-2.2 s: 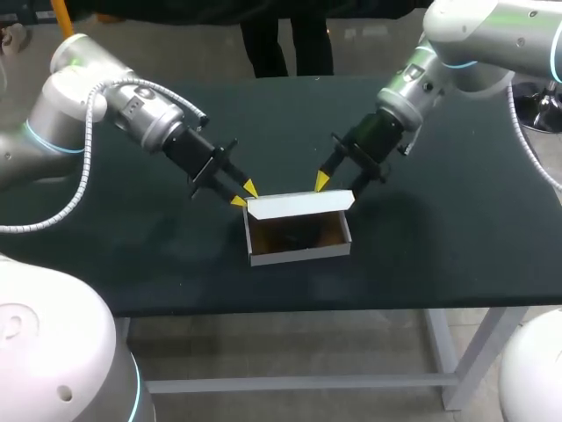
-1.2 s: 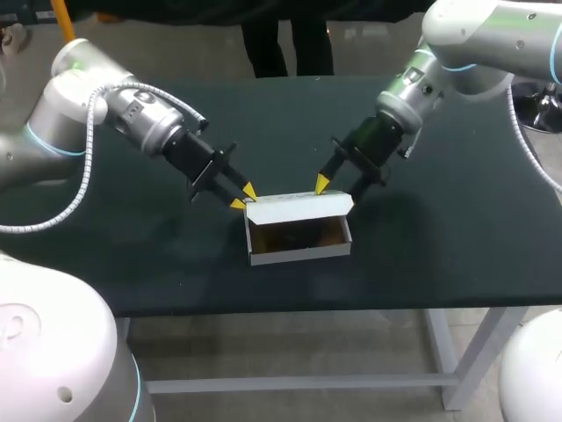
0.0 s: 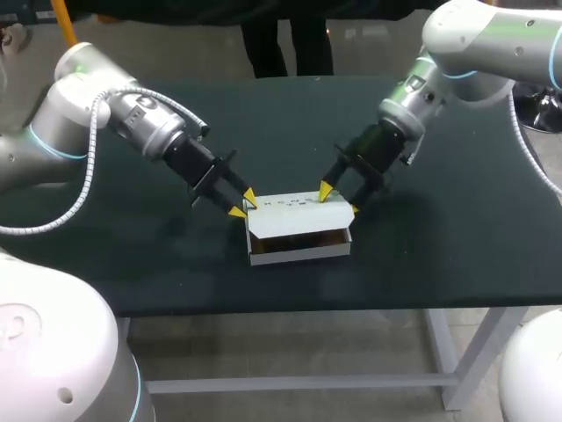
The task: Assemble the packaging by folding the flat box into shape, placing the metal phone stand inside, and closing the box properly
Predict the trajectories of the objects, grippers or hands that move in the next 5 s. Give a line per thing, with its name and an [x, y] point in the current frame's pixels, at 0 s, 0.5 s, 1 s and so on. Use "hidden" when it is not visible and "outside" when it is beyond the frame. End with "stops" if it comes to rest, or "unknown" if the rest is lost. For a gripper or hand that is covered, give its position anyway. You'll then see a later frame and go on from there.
robot's left gripper: [247, 208] [246, 210] [242, 208] [238, 202] [240, 194] [244, 186] [257, 184] [262, 188] [260, 194] [262, 202] [269, 206]

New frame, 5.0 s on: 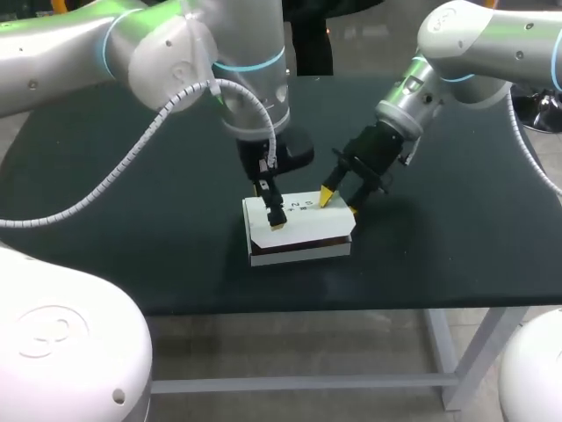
robot's left gripper: [269, 206] [276, 218] [276, 221] [275, 217] [280, 217] [282, 219] [282, 220] [282, 222] [281, 223] [281, 224] [281, 227]

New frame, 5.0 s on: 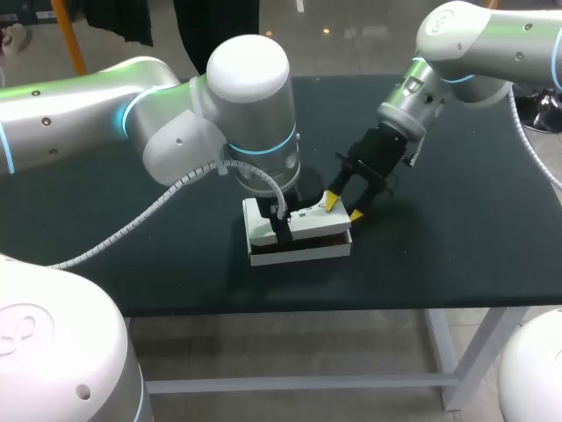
robot's left gripper: [281, 227] [281, 230] [282, 233] [282, 233] [282, 235] [283, 235] [282, 236] [283, 236] [283, 236] [278, 233] [265, 232]
robot's right gripper: [341, 214] [343, 215] [344, 215] [350, 213] [355, 209] [351, 213] [350, 222] [351, 228] stops

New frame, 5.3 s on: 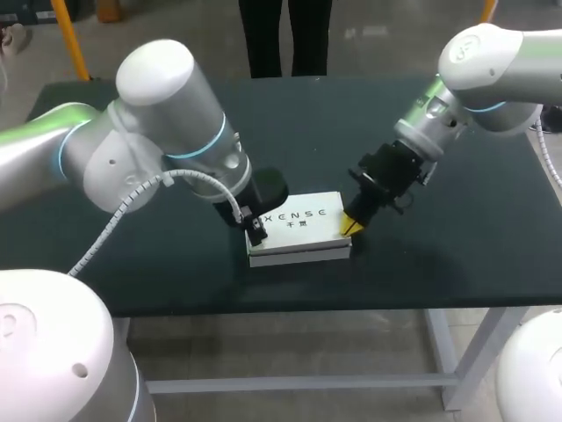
robot's left gripper: [261, 236] [262, 239] [261, 241] [261, 241] [261, 234] [261, 242] [264, 234] [270, 233] [273, 236] [294, 261] [299, 271]
robot's right gripper: [348, 231] [348, 231] [348, 235] [347, 237] [346, 230] [347, 238] [353, 214] [370, 195] [374, 193] [397, 186] [404, 190]

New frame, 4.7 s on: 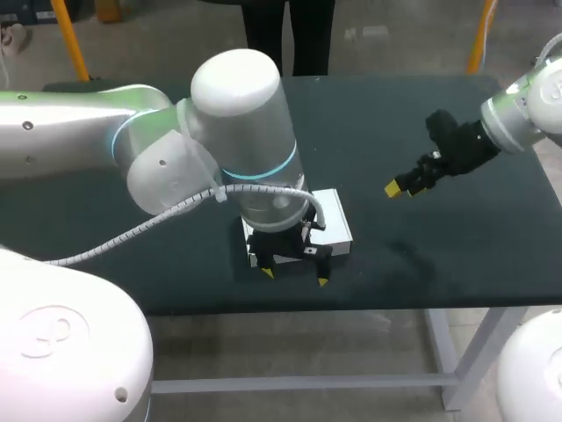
white cardboard box: [297, 228] [297, 228] [297, 228] [297, 228] [297, 228] [296, 223] [294, 211] [292, 197] [290, 177] [289, 159] [287, 143]
robot's left gripper: [296, 273] [300, 271] [303, 274] [303, 271] [300, 267] [296, 254] [295, 239] [293, 221] [288, 200] [287, 180] [286, 163]
robot's right gripper: [404, 189] [405, 185] [411, 187] [413, 183] [416, 176] stops

